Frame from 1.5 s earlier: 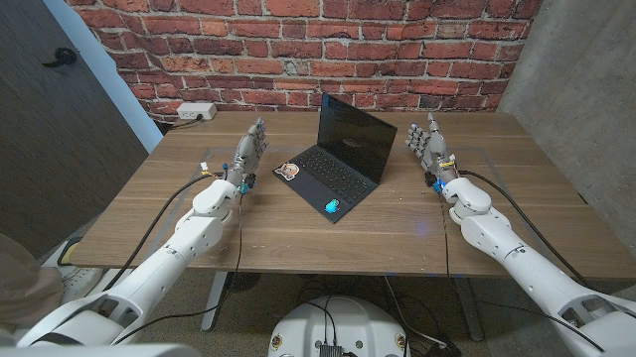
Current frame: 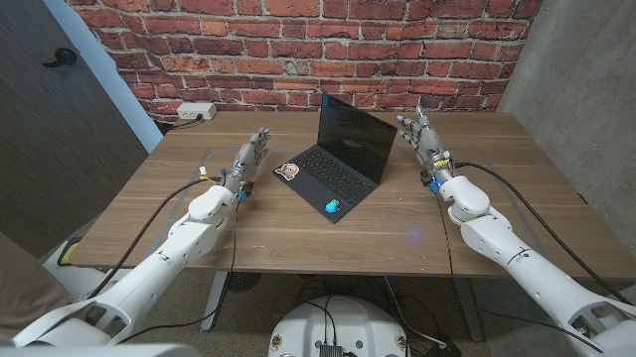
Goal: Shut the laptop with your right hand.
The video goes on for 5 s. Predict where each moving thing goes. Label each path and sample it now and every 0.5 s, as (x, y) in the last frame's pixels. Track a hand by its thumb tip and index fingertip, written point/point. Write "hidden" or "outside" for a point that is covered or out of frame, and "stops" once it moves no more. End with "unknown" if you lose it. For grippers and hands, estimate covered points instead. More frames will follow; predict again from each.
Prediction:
black laptop: (339, 160) (339, 160) (339, 160) (339, 160) (339, 160) (339, 160) (338, 160) (335, 162) (332, 166) (328, 171) (325, 176)
left robot hand: (265, 129)/(269, 136) (270, 134)/(275, 139) (272, 138)/(278, 142) (275, 143)/(282, 147) (279, 146)/(286, 150) (284, 146)/(290, 150) (284, 147)/(291, 151) stops
right robot hand: (418, 107)/(399, 118) (414, 110)/(394, 121) (409, 109)/(389, 120) (406, 106)/(386, 117) (404, 104)/(384, 116) (403, 103)/(383, 115) (399, 103)/(378, 117) (392, 103)/(370, 121) (382, 106)/(360, 126) (371, 112)/(350, 133) (360, 119)/(341, 142)

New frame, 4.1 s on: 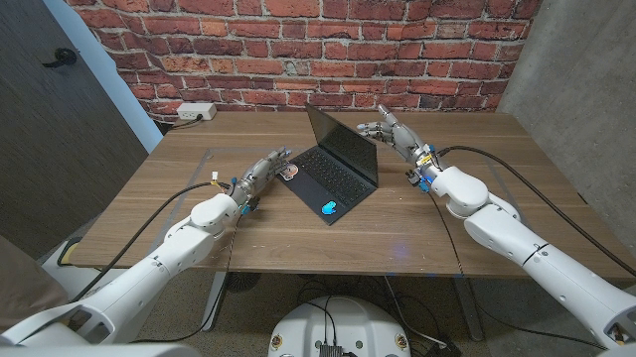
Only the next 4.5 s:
black laptop: (331, 167) (328, 172) (325, 177) (323, 178) (322, 179) (321, 179) (320, 182) stops
left robot hand: (283, 149)/(291, 152) (282, 150)/(290, 153) (281, 151)/(288, 154) (278, 150)/(284, 153) (273, 147)/(280, 150) (268, 145)/(275, 148) (258, 132)/(256, 142) (254, 124)/(248, 137) (253, 118)/(248, 131) (256, 117)/(250, 131)
right robot hand: (380, 106)/(358, 127) (369, 113)/(348, 135) (358, 121)/(339, 143) (352, 127)/(333, 150) (346, 133)/(329, 156) (341, 140)/(325, 163) (335, 144)/(321, 168) (331, 151)/(318, 175) (327, 159)/(315, 184) (331, 158)/(320, 181)

